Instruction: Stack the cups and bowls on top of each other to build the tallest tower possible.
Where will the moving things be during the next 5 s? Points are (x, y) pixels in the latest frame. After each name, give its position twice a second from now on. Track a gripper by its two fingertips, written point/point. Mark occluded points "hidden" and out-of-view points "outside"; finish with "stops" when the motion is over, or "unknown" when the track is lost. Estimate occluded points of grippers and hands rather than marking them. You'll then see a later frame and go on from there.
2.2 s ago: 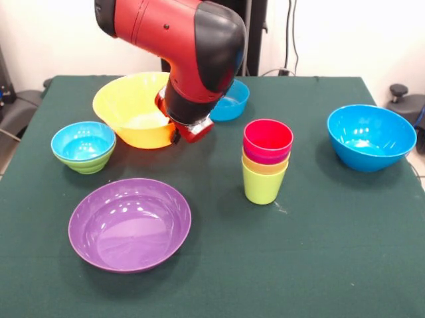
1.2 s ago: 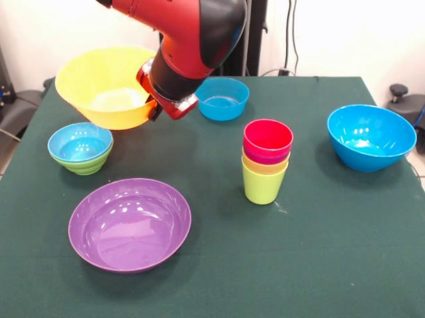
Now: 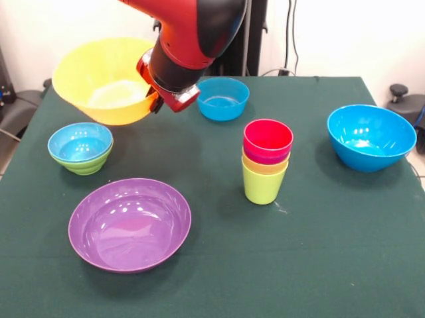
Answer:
large yellow bowl: (108, 80) (104, 96) (108, 107) (116, 115) (125, 125) (128, 134) (119, 145) (117, 157) (121, 159) (123, 160) (126, 167)
gripper: (151, 110)/(151, 110) (148, 126)/(148, 126) (146, 143)/(146, 143) (153, 154)/(153, 154) (162, 163)/(162, 163) (171, 171)/(171, 171) (176, 175)/(176, 175) (172, 190)/(172, 190) (171, 195)/(171, 195) (171, 196)/(171, 196) (173, 205)/(173, 205)

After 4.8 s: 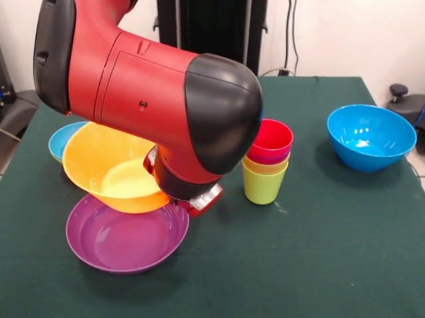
large yellow bowl: (122, 164) (132, 173) (135, 181) (129, 185) (118, 193) (110, 199) (113, 204) (119, 206) (130, 206) (131, 213) (128, 220)
shallow purple bowl: (127, 227) (127, 227) (128, 226) (130, 221) (130, 217) (129, 218) (132, 217) (140, 218) (145, 219) (146, 229) (143, 240)
gripper: (171, 201)/(171, 201) (184, 206)/(184, 206) (195, 209)/(195, 209) (187, 214)/(187, 214) (176, 215)/(176, 215) (168, 224)/(168, 224) (169, 235)/(169, 235) (164, 244)/(164, 244) (157, 255)/(139, 233) (164, 261)/(146, 239) (190, 255)/(172, 233)

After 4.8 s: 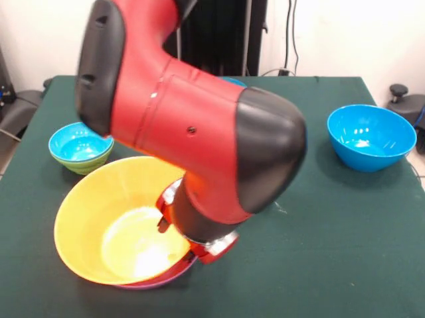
large yellow bowl: (126, 221) (129, 220) (132, 219) (130, 222) (135, 222) stops
gripper: (182, 258)/(164, 237) (196, 248)/(178, 227) (196, 242)/(179, 220) (196, 234)/(179, 212) (207, 211)/(188, 188) (223, 195)/(203, 171) (222, 181)/(202, 159) (190, 168)/(168, 152) (192, 163)/(166, 158) (211, 165)/(184, 164) (237, 154)/(208, 156)

